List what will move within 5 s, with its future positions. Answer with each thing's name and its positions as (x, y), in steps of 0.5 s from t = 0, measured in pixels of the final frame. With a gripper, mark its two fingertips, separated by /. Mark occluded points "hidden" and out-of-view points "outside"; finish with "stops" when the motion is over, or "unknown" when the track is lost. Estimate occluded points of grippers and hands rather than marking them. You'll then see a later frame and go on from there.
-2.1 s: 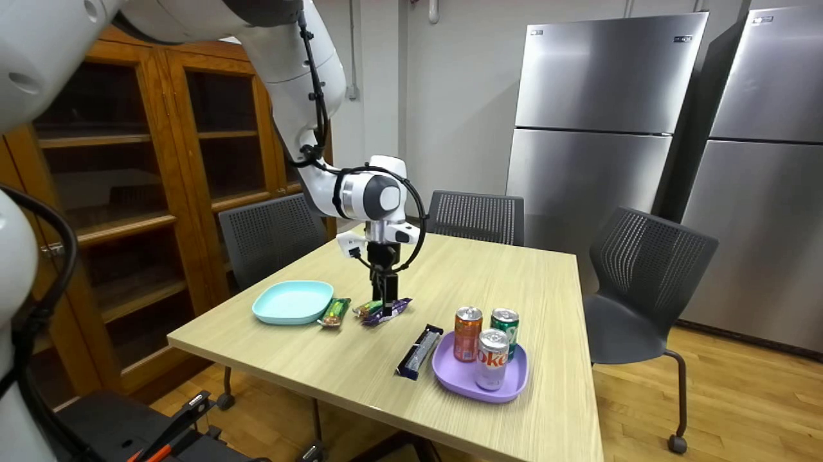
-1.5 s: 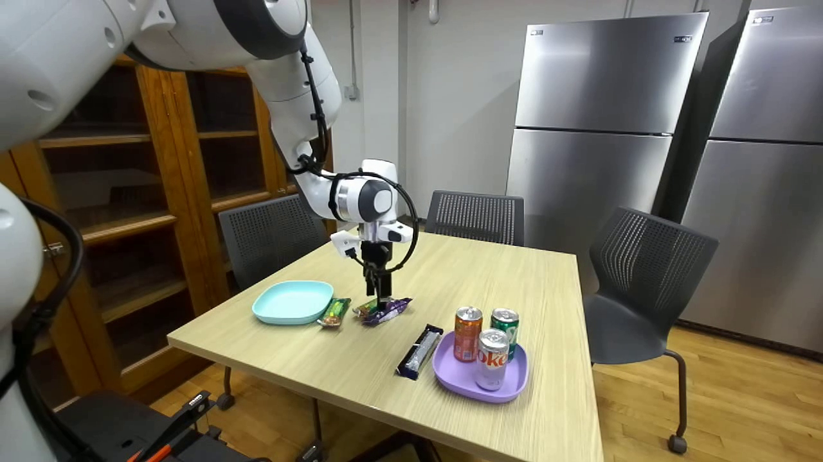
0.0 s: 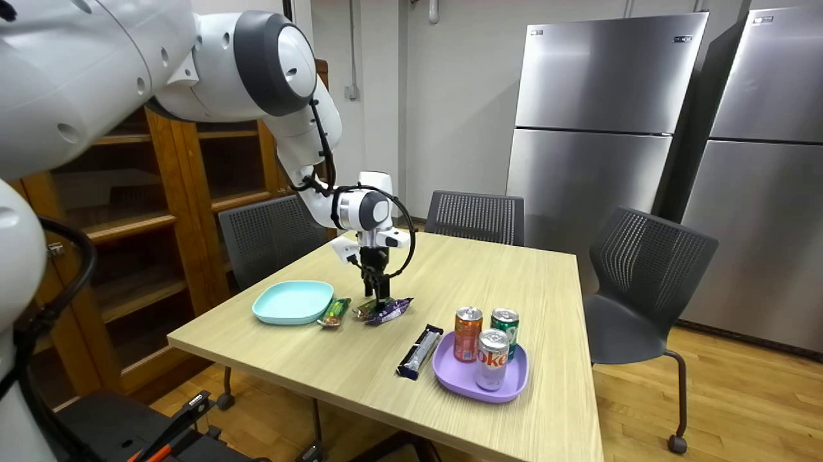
green snack bar: (372, 308) (373, 307) (373, 304) (377, 297) (359, 285) (324, 288) (288, 295) (280, 295) (273, 295) stops
gripper: (381, 309)/(369, 297) (382, 309)/(370, 296) (381, 308)/(376, 303) (382, 302)/(377, 296) (370, 288)/(364, 282) (329, 291)/(322, 287) (296, 297)/(287, 294) (283, 298)/(274, 295) stops

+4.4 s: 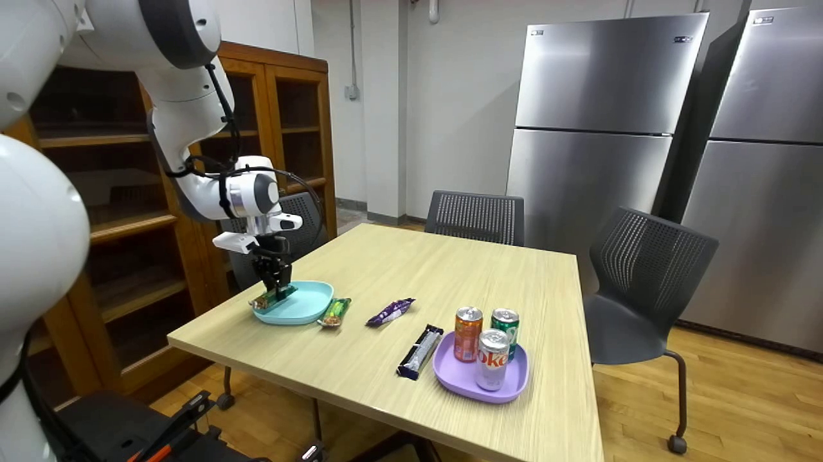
gripper: (282, 298)/(273, 296) (285, 299)/(275, 297) (296, 283)/(276, 277) (323, 266)/(303, 258) (359, 271)/(339, 261) (374, 277)/(354, 266) (374, 280)/(354, 270) (388, 291)/(368, 281) (401, 299)/(381, 289) (408, 308)/(390, 297) (404, 312)/(386, 299)

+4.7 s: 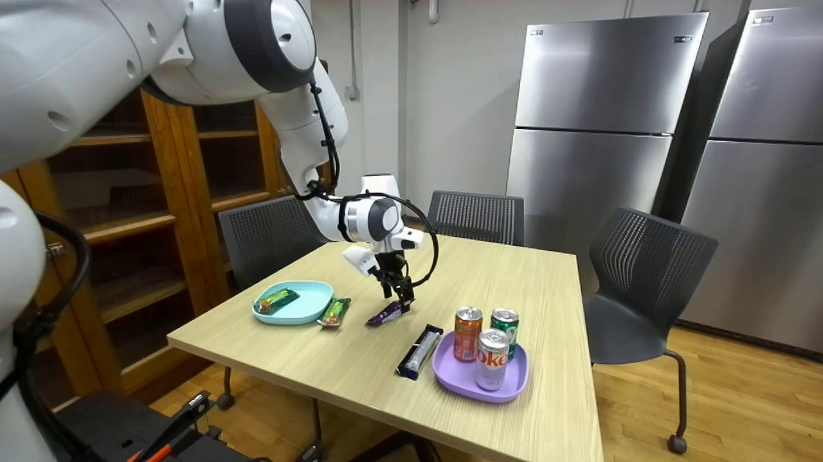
purple snack bar: (390, 312) (388, 312) (388, 305) (384, 286) (356, 280) (326, 274) (303, 274) (294, 283) (291, 293) stops
gripper: (406, 311)/(388, 298) (402, 312)/(389, 302) (400, 308)/(396, 305) (394, 289)/(391, 287) (371, 271)/(368, 269) (338, 267)/(334, 266) (309, 271)/(305, 271) (302, 281)/(298, 281) (301, 293)/(296, 292) (304, 295)/(292, 294) (317, 281)/(291, 278)

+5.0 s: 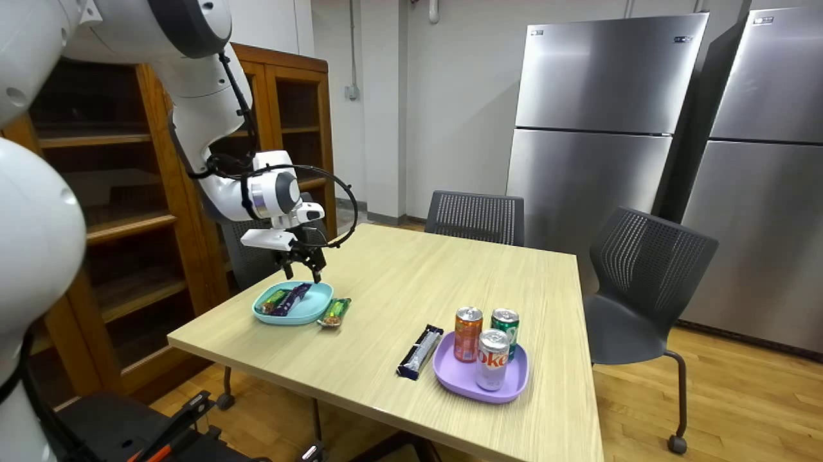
gripper: (317, 281)/(291, 278) (337, 271)/(311, 267) (355, 275)/(329, 271) (371, 285)/(342, 283) (376, 293)/(344, 294) (364, 302)/(330, 304) (361, 306)/(327, 308) (361, 306)/(327, 308) (363, 309)/(328, 312) (365, 315)/(330, 317) (370, 315)/(335, 317)

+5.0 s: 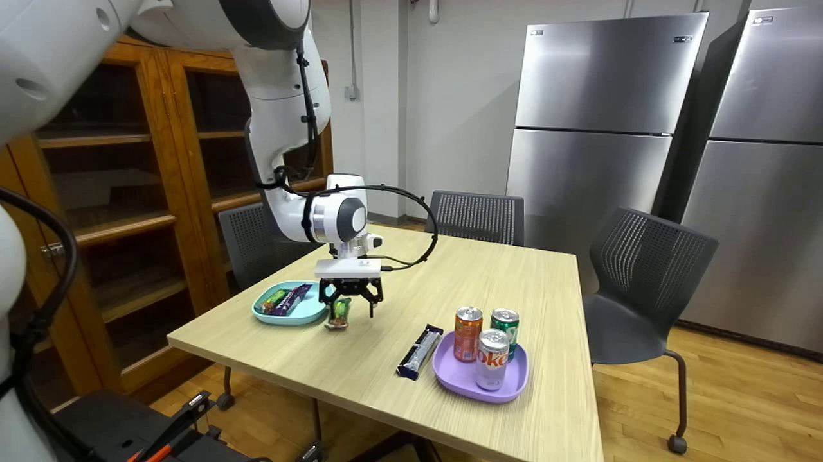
green snack bar: (338, 313) (342, 313) (343, 313) (343, 313) (343, 313) (343, 313) (343, 313) (343, 313) (344, 311) (346, 304) (338, 296)
gripper: (370, 315)/(335, 317) (376, 316)/(341, 318) (375, 310)/(340, 312) (368, 305)/(333, 308) (365, 306)/(330, 309) (362, 308)/(327, 314) (361, 310)/(326, 316) (352, 315)/(337, 318) (352, 314)/(337, 317) (355, 306)/(341, 309) (348, 300)/(333, 302)

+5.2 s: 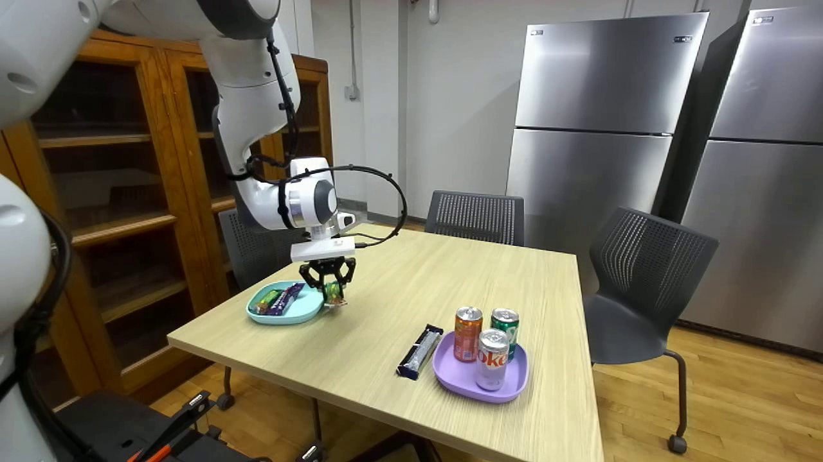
green snack bar: (333, 294) (323, 287) (314, 287) (305, 288) (298, 292) (297, 293) stops
gripper: (341, 296)/(327, 299) (331, 288)/(317, 291) (323, 286)/(309, 289) (314, 287)/(300, 291) (308, 292)/(293, 296) (305, 294)/(290, 298) (308, 292)/(284, 299) (317, 285)/(285, 294) (333, 284)/(301, 291) (351, 284)/(320, 289) (365, 291)/(336, 293)

